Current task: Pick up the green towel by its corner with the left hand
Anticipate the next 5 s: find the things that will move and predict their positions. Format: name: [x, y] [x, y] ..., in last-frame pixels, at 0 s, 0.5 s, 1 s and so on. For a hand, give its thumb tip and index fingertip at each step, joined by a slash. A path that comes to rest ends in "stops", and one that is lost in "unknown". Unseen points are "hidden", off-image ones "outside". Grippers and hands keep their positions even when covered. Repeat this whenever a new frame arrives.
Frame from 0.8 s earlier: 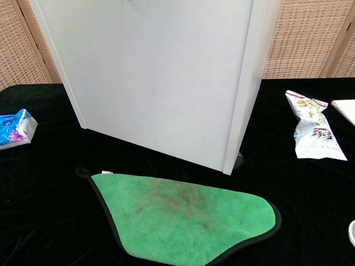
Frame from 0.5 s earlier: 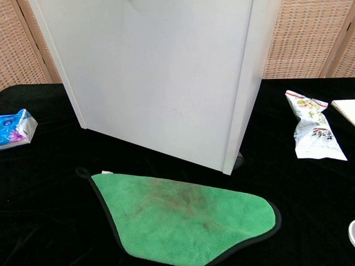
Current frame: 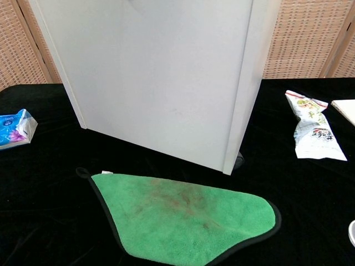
green towel: [180, 216] [180, 216] [180, 216] [180, 216] [180, 216] [180, 216] [180, 216] [182, 216] [183, 216] [180, 212] [151, 185]
left robot hand: outside outside [45, 182]/[85, 127] [91, 198]/[132, 154] [100, 206]/[142, 165] [98, 210]/[140, 170] [102, 211]/[141, 173] [109, 203]/[139, 174] [116, 190]/[130, 176] [117, 174]/[126, 166] [98, 132]/[109, 128]

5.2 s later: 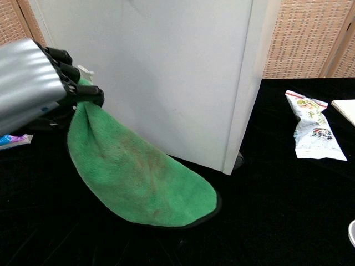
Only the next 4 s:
green towel: [134, 168] [105, 141] [148, 130] [167, 120] [165, 124] [150, 131] [112, 126] [91, 160] [130, 130]
left robot hand: [87, 109]/[98, 107] [92, 61]/[107, 60] [126, 43]/[143, 40] [150, 30]/[167, 27] [151, 43]/[166, 40] [132, 62]/[146, 60] [73, 88]/[101, 37] [10, 88]/[36, 25] outside

